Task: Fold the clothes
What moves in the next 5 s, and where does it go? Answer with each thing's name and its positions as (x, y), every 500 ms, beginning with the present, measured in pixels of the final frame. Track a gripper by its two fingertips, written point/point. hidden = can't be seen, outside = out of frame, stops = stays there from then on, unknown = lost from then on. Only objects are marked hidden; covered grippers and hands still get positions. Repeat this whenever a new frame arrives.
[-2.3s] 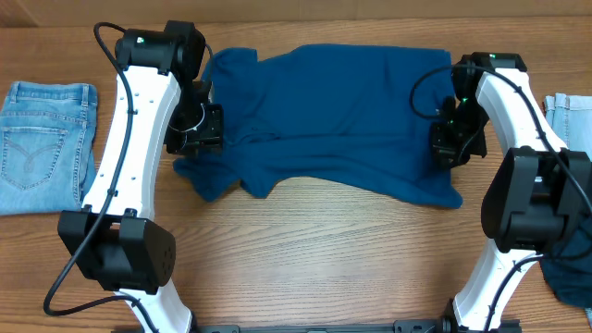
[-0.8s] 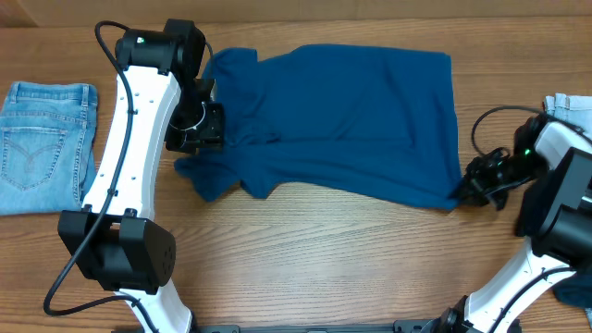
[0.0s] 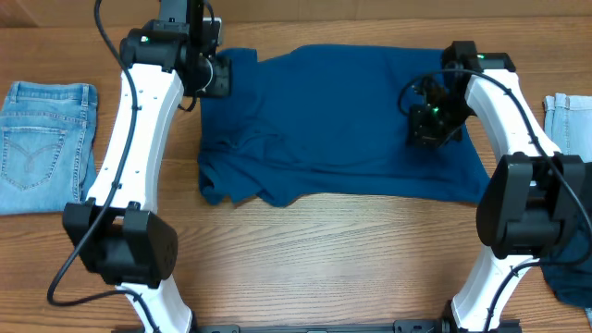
blue t-shirt: (335, 125) (335, 125) (335, 123) (335, 123) (335, 123) (335, 123) (335, 123) (335, 123) (333, 125) (326, 134) (322, 140)
robot's left gripper: (216, 86)/(225, 87) (247, 93)/(247, 93) (240, 46)/(240, 46) (210, 78)/(223, 77) (237, 174)/(258, 175) (217, 189)/(240, 185) (229, 185)/(250, 181) (249, 197)/(254, 196) (253, 207)/(254, 207) (268, 240)/(269, 240) (246, 180)/(247, 180)
robot's right gripper: (406, 145)/(412, 146) (405, 164)/(405, 164) (403, 161)/(405, 161) (431, 132)/(449, 135) (458, 183)/(509, 204) (449, 182)/(496, 203) stops

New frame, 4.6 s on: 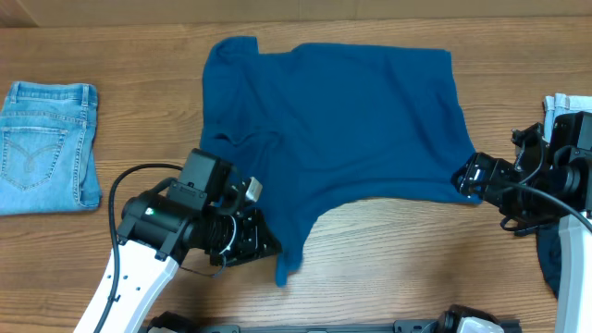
blue t-shirt: (324, 136) (321, 141) (317, 141) (294, 142) (294, 142) (294, 142) (296, 143) (310, 142) (310, 142) (314, 139) (318, 136)
robot's left gripper: (275, 248)/(279, 246) (245, 166)/(245, 166) (219, 175)/(219, 175) (172, 167)/(182, 164) (221, 178)/(239, 176) (223, 227)/(242, 225) (223, 226)/(241, 224) (204, 246)/(224, 244) (196, 244)/(220, 235) (224, 214)/(224, 214) (199, 198)/(199, 198)
robot's right gripper: (450, 181)/(497, 201) (450, 180)/(497, 201) (450, 180)/(497, 201) (448, 173)/(494, 194) (435, 180)/(476, 202) (428, 195)/(462, 221) (446, 207)/(446, 207) (476, 192)/(476, 192) stops

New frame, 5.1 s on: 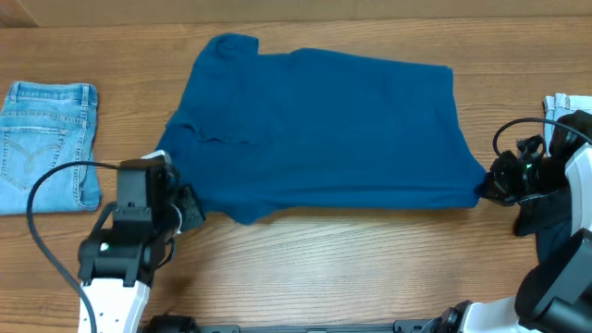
blue t-shirt: (319, 135) (314, 122) stops
robot's left gripper: (188, 200)/(188, 200) (183, 160)/(183, 160) (188, 130)/(192, 129) (195, 144)/(205, 141) (195, 152)/(213, 149) (207, 119)/(208, 119) (236, 143)/(238, 143) (249, 161)/(257, 162) (248, 154)/(258, 155) (243, 164)/(257, 164) (193, 139)/(213, 136)
robot's right gripper: (475, 192)/(475, 192) (475, 173)/(476, 173) (471, 148)/(472, 148) (461, 132)/(461, 132) (467, 131)/(467, 131) (457, 127)/(474, 135) (436, 139)/(456, 144) (339, 176)/(347, 167) (332, 166)/(342, 155) (332, 154)/(354, 135) (294, 171)/(303, 145)

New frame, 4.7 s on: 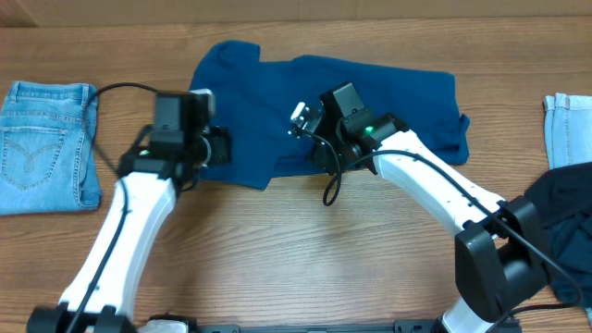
blue t-shirt: (313, 117) (313, 117) (313, 116) (313, 114) (300, 118) (285, 123) (282, 124) (282, 124) (293, 125) (302, 125) (303, 124)
robot's left gripper: (216, 145)/(233, 143) (193, 140)/(213, 137) (193, 142)/(213, 138) (194, 148)/(213, 144) (197, 166)/(219, 163) (146, 186)/(164, 181) (140, 138)/(162, 131) (194, 131)/(209, 129) (207, 159)/(216, 157) stops
robot's right gripper: (312, 162)/(325, 137) (288, 165)/(297, 139) (283, 140)/(284, 140) (300, 123)/(327, 93) (345, 127)/(387, 110) (375, 133)/(400, 127) (417, 156)/(444, 158) (420, 161)/(441, 163) (451, 164)/(470, 168) (474, 160)/(503, 166) (494, 157)/(537, 169)

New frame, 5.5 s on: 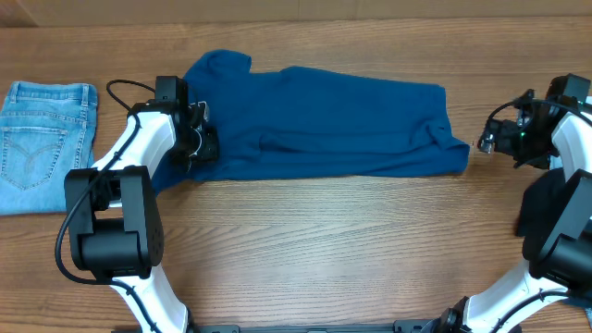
blue t-shirt: (302, 125) (302, 125) (302, 125) (302, 124) (302, 124) (302, 124) (302, 126) (302, 128) (308, 133) (324, 143) (324, 143)
robot's left gripper: (208, 159)/(217, 157) (208, 159)/(217, 158) (208, 159)/(217, 158) (208, 159)/(217, 158) (208, 160)/(217, 158) (208, 159)/(217, 158) (208, 159)/(217, 158) (197, 151)/(215, 148) (194, 163)/(211, 161) (192, 140)/(203, 137) (216, 124)/(225, 124)
robot's right gripper: (478, 146)/(519, 156) (423, 131)/(448, 123) (425, 136)/(449, 128) (465, 112)/(472, 113) (466, 135)/(480, 138) (449, 166)/(449, 166) (483, 181)/(497, 188) (409, 151)/(421, 151) (407, 184)/(421, 186) (432, 175)/(454, 179) (439, 128)/(464, 134)

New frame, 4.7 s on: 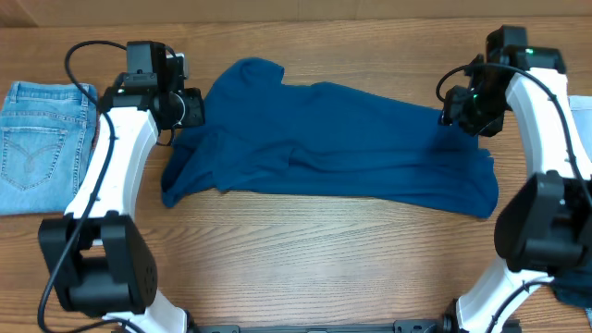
blue t-shirt: (324, 143) (324, 143) (287, 149) (287, 149) (285, 149) (282, 149) (279, 149) (282, 158) stops
robot's left gripper: (188, 113)/(200, 112) (214, 134)/(223, 134) (167, 157)/(171, 155) (166, 87)/(190, 81) (185, 98)/(185, 98) (150, 79)/(150, 79) (161, 85)/(161, 85) (141, 120)/(141, 120) (139, 130)/(142, 128) stops
robot's right gripper: (437, 126)/(462, 132) (437, 130)/(463, 137) (435, 125)/(463, 131) (426, 117)/(460, 125) (429, 117)/(458, 123) (414, 100)/(449, 105) (405, 106)/(410, 108) (435, 122)/(436, 123) (442, 115)/(452, 124) (411, 101)/(431, 108) (406, 114)/(417, 118)

